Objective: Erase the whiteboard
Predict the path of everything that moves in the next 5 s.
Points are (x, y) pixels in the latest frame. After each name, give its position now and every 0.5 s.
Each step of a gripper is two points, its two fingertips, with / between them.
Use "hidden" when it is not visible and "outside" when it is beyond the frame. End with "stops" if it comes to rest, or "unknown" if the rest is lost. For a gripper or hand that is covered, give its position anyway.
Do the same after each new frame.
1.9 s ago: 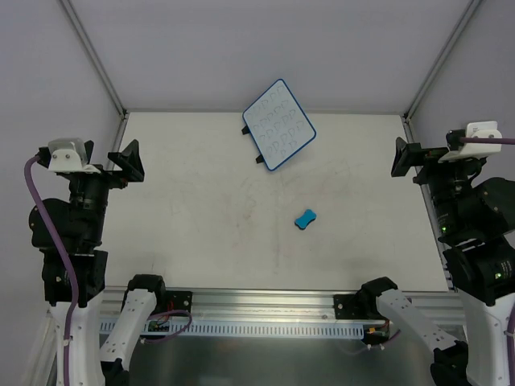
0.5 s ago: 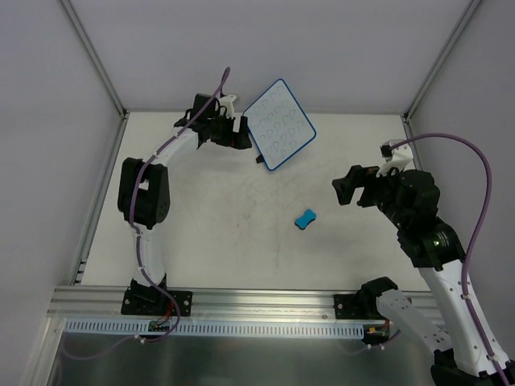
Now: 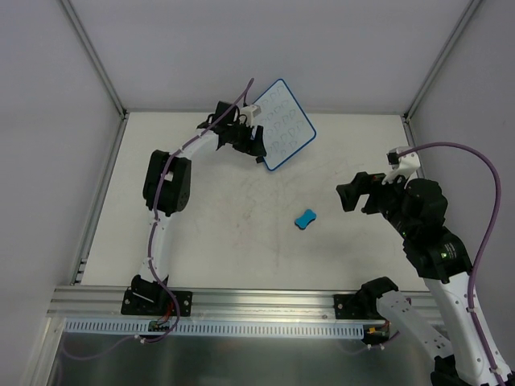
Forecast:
blue-framed whiteboard: (279, 125) (279, 125) (279, 125) (280, 125) (280, 125) (282, 126) (283, 127) (283, 127) (280, 133) (278, 147) (282, 159)
robot's left gripper: (254, 149)/(266, 153) (259, 150)/(268, 153) (259, 155)/(268, 158) (260, 161)/(269, 163) (261, 162)/(269, 164) (267, 161)/(273, 164) (272, 163)/(276, 164) (275, 164)/(277, 165) (273, 169)/(276, 170) (282, 190)/(285, 191) (293, 201)/(296, 202)
robot's right gripper: (339, 186)/(368, 182) (342, 186)/(372, 184) (344, 188)/(374, 186) (346, 192)/(376, 190) (350, 199)/(381, 197) (351, 200)/(382, 199) (351, 200)/(381, 200) (351, 205)/(381, 205) (351, 207)/(381, 207) (348, 211)/(377, 210) (345, 214)/(373, 213)

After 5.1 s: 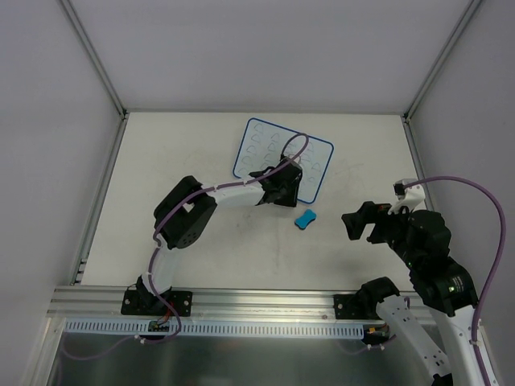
blue-framed whiteboard: (283, 161) (283, 161) (283, 161) (283, 161) (283, 161) (283, 161) (283, 161) (283, 161) (282, 161) (277, 171) (272, 188)
blue bone-shaped eraser: (305, 219) (305, 219) (305, 219) (309, 219) (290, 216) (256, 211) (223, 206) (212, 205) (212, 206) (215, 201) (221, 191)
robot's left gripper: (291, 202)/(297, 203) (294, 202)/(312, 208) (303, 216)/(313, 223) (306, 219)/(313, 225) (303, 217)/(308, 221) (251, 200)/(258, 202) (213, 206)/(219, 206) (208, 206)/(214, 206) (208, 206)/(214, 206) (208, 206)/(215, 206) (217, 191)/(223, 191)
robot's right gripper: (344, 215)/(373, 213) (342, 216)/(370, 213) (341, 216)/(370, 214) (340, 217)/(368, 215) (336, 220)/(363, 218) (318, 209)/(345, 211) (283, 196)/(300, 199) (284, 198)/(295, 201) (291, 200)/(293, 200) (293, 212)/(295, 212) (296, 222)/(298, 222)

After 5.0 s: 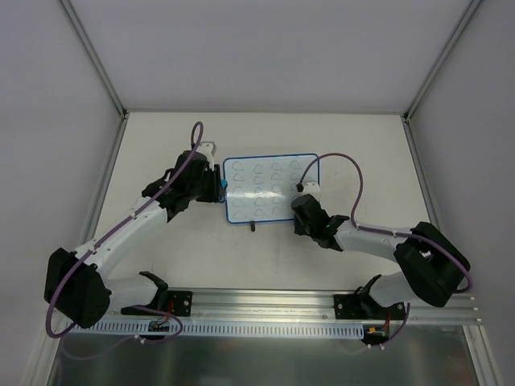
blue bone-shaped eraser: (221, 191) (229, 181) (238, 173) (250, 181) (242, 175) (238, 170) hidden hidden hidden hidden hidden
robot's left gripper: (217, 191)/(223, 191) (224, 181)/(231, 182) (234, 172)/(241, 173) (243, 179)/(250, 181) (235, 174)/(241, 175) (229, 167)/(235, 167) (241, 177)/(247, 178) (241, 189)/(247, 190) (228, 187)/(234, 188) (229, 163)/(236, 163) (234, 178)/(240, 179)

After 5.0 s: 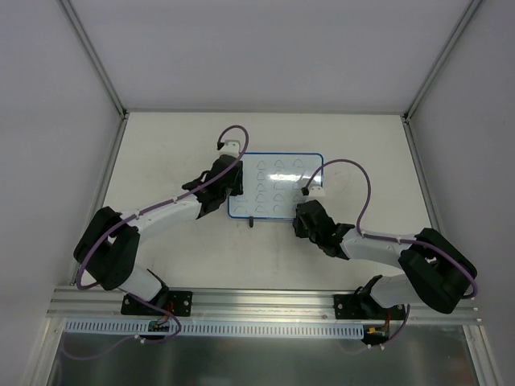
blue-framed whiteboard: (275, 186) (274, 188) (272, 191) (270, 192) (267, 192) stops
blue bone-shaped eraser: hidden hidden (224, 174) (219, 172) (217, 171) (218, 174) (221, 183) (227, 184) (232, 185) (243, 183) (247, 175)
robot's left gripper: (234, 181)/(240, 181) (229, 185)/(236, 185) (221, 173)/(227, 174) (214, 172)/(221, 172) (212, 171)/(219, 171) (214, 175)/(220, 176) (216, 185)/(222, 186) (220, 189)/(226, 191) (221, 189)/(227, 192) (238, 182)/(244, 184) (241, 172)/(247, 174)
robot's right gripper: (295, 223)/(297, 223) (295, 224)/(297, 224) (293, 230)/(299, 229) (286, 234)/(296, 233) (276, 241)/(286, 237) (280, 198)/(297, 189) (316, 170)/(333, 163) (309, 177)/(318, 172) (307, 175)/(310, 173) stops

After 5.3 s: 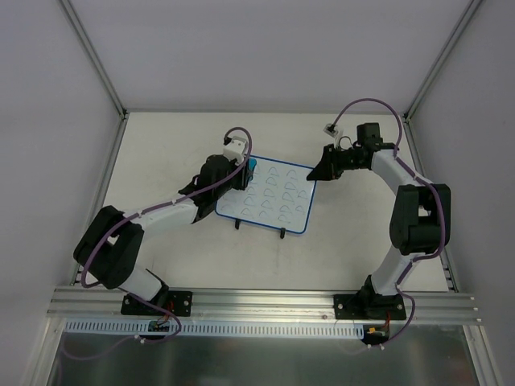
blue bone-shaped eraser: (250, 170) (282, 180) (258, 175) hidden hidden hidden hidden hidden hidden hidden hidden
robot's left gripper: (246, 169)/(251, 171) (279, 180)/(284, 183) (257, 174)/(263, 176) (241, 171)/(247, 172) (285, 174)/(291, 177) (295, 182)/(300, 186) (250, 177)/(256, 178) (243, 177)/(249, 179) (281, 175)/(286, 179) stops

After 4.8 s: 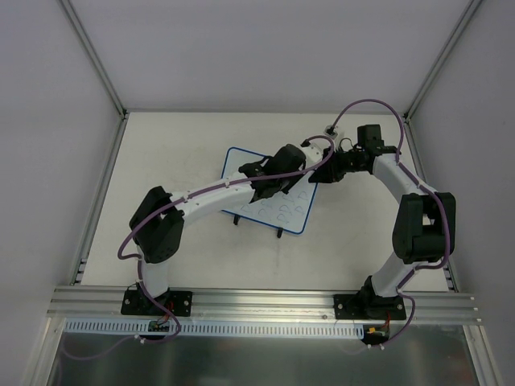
robot's left gripper: (285, 173)/(289, 178) (280, 171)/(285, 175) (283, 175)/(288, 179) (299, 210)/(302, 215) (291, 204)/(296, 208) (281, 186)/(286, 190) (293, 191)/(297, 196) (297, 195)/(300, 200) (298, 215)/(300, 220) (278, 198)/(283, 202) (233, 183)/(238, 184)

